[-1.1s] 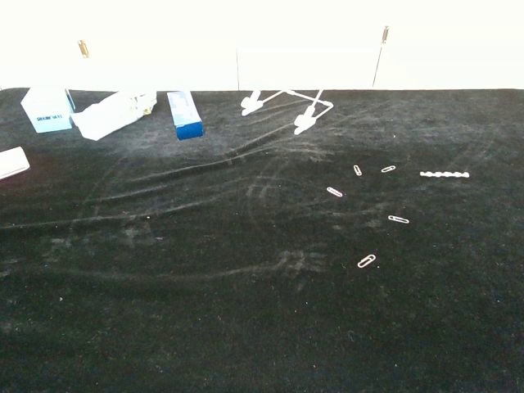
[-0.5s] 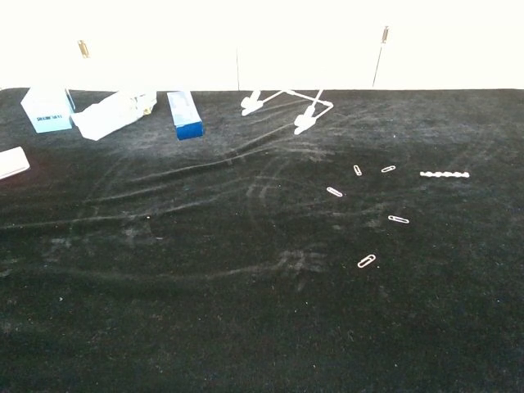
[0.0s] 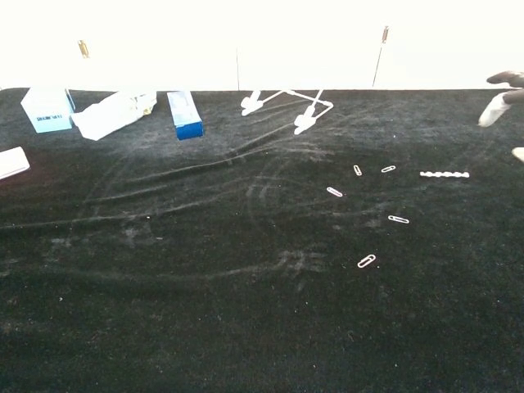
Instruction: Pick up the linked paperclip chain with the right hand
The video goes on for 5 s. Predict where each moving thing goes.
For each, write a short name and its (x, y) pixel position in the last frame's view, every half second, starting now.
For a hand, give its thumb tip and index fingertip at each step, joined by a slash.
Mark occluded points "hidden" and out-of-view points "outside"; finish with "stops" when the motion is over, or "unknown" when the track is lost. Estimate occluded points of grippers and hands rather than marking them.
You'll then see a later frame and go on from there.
silver magnetic bead chain: (445, 174) (445, 174) (445, 174) (445, 174) (445, 174) (445, 174) (445, 174) (445, 174) (439, 170) (434, 165) (428, 159)
right robot hand: (513, 151)/(481, 124) (446, 154)/(427, 136) (431, 167)/(416, 152) (429, 174)/(417, 163) (427, 176)/(418, 168) (426, 177)/(419, 173) (428, 179)/(422, 175) (428, 180)/(423, 176) (423, 172)/(419, 168) (422, 163)/(417, 159) (423, 155)/(418, 149)

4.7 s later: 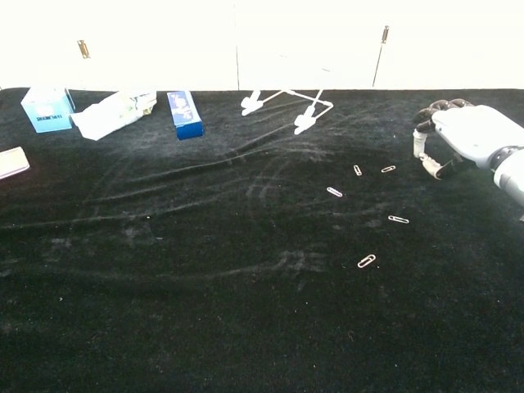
silver magnetic bead chain: (433, 164) (425, 156) (414, 149) (402, 148) (390, 150) (374, 147) (368, 147) (413, 139) (493, 171) (516, 200) (519, 229)
metal paperclip: (388, 169) (388, 169) (388, 169) (388, 169) (380, 167) (363, 165) (359, 164) (395, 156) (470, 185) (492, 217) (503, 232)
metal paperclip: (358, 170) (358, 170) (358, 170) (358, 170) (358, 170) (358, 170) (359, 165) (397, 157) (472, 186) (494, 217) (502, 233)
right robot hand: (423, 160)/(418, 156) (423, 151)/(417, 145) (417, 142)/(411, 136) (404, 140)/(399, 135) (393, 142)/(387, 137) (377, 140)/(371, 134) (372, 140)/(366, 134) (417, 131)/(411, 124) outside (522, 200)/(515, 190) (522, 198)/(513, 150)

